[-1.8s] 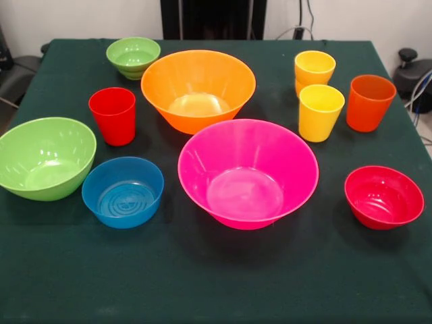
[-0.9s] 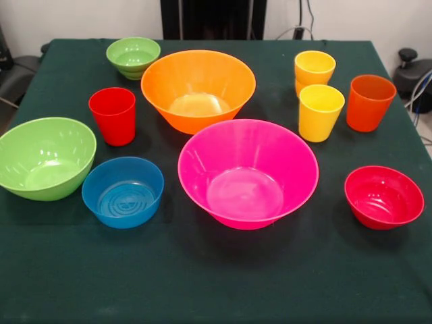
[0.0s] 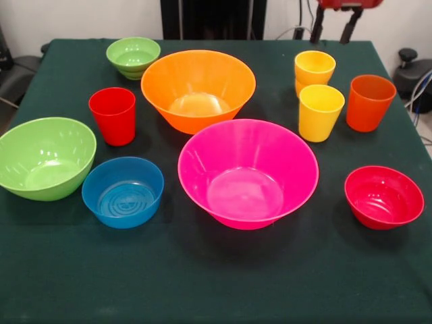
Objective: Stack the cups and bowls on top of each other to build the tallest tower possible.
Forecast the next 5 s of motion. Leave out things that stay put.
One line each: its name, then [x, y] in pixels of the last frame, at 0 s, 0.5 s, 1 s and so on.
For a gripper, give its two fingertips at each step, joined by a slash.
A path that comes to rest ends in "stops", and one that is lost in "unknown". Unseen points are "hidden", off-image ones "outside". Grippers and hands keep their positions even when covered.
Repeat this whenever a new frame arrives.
red robot gripper: [314, 42]/[344, 43] [316, 73]/[348, 72] [290, 72]/[323, 74] [275, 65]/[309, 72] [278, 64]/[312, 74] [267, 70]/[301, 82] [257, 77]/[290, 89] [258, 82]/[292, 93] [264, 83]/[298, 95] [272, 85]/[307, 96] [276, 86]/[310, 97]

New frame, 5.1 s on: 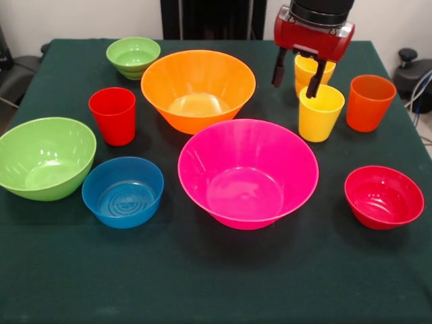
red robot gripper: [276, 86]/[311, 97] [277, 86]/[311, 97] [283, 82]/[318, 92] [296, 80]/[330, 90] [296, 82]/[330, 93] [292, 78]/[325, 90] [293, 75]/[323, 90] [295, 75]/[323, 91] [293, 74]/[322, 92] [287, 75]/[316, 92] [293, 72]/[322, 89]

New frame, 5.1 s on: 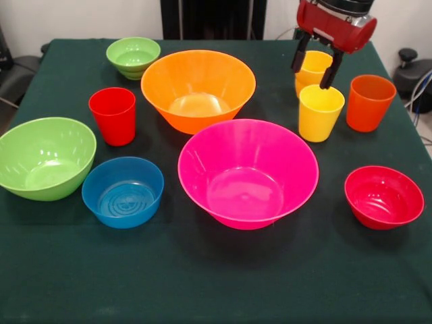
red robot gripper: [295, 72]/[324, 88] [300, 70]/[331, 87] [294, 72]/[325, 88] [297, 72]/[328, 87] [300, 71]/[331, 87] [304, 70]/[335, 86] [306, 71]/[337, 86] [305, 71]/[337, 86] [305, 70]/[336, 85] [306, 67]/[337, 82] [314, 65]/[347, 80]

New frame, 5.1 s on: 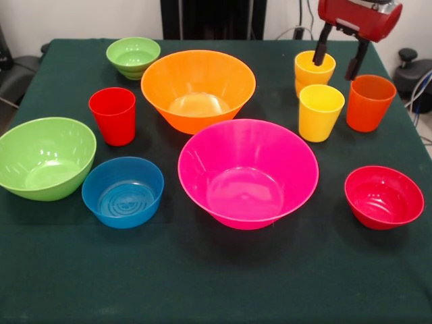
red robot gripper: [317, 64]/[350, 79] [333, 68]/[367, 82] [309, 68]/[342, 82] [277, 66]/[308, 81] [265, 66]/[296, 81] [263, 73]/[295, 86] [250, 81]/[282, 93] [246, 86]/[278, 97] [248, 89]/[281, 99] [245, 91]/[278, 101] [231, 93]/[264, 103]

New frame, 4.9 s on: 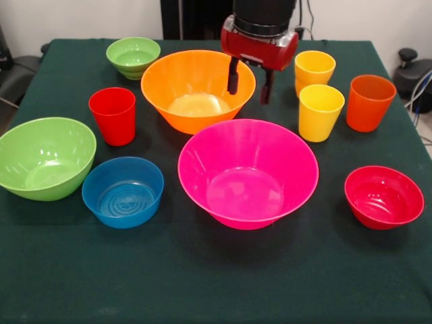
large orange bowl: [198, 91] [198, 91] [198, 91] [198, 91] [198, 91] [198, 91] [198, 91] [196, 91] [189, 89] [186, 88] [191, 85]
red robot gripper: [232, 93]/[265, 103] [229, 94]/[262, 104] [231, 96]/[262, 106] [231, 97]/[263, 107] [230, 97]/[262, 107] [227, 102]/[257, 112] [227, 112]/[256, 120] [226, 112]/[249, 120] [224, 106]/[237, 113] [222, 100]/[233, 107] [229, 87]/[239, 95]

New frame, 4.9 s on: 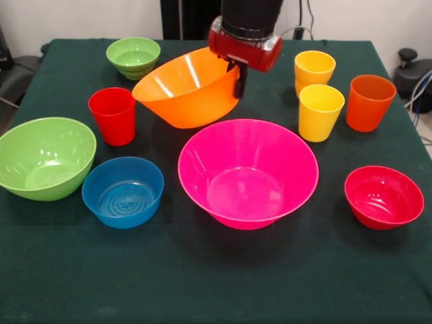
large orange bowl: [190, 88] [203, 59] [219, 41] [235, 57] [241, 90] [247, 105] [253, 120] [269, 113] [290, 92] [296, 78] [279, 80]
large pink bowl: [248, 173] [248, 173] [248, 173] [248, 173] [247, 174] [235, 172] [216, 167] [213, 167] [217, 169] stops
red robot gripper: [227, 90]/[238, 98] [243, 59]/[253, 67] [263, 41]/[274, 48] [279, 58]/[290, 67] [286, 97]/[298, 106] [293, 116]/[306, 124] [300, 124]/[315, 131] [315, 116]/[330, 124] [340, 90]/[354, 99] [344, 77]/[358, 85] [327, 80]/[340, 88]

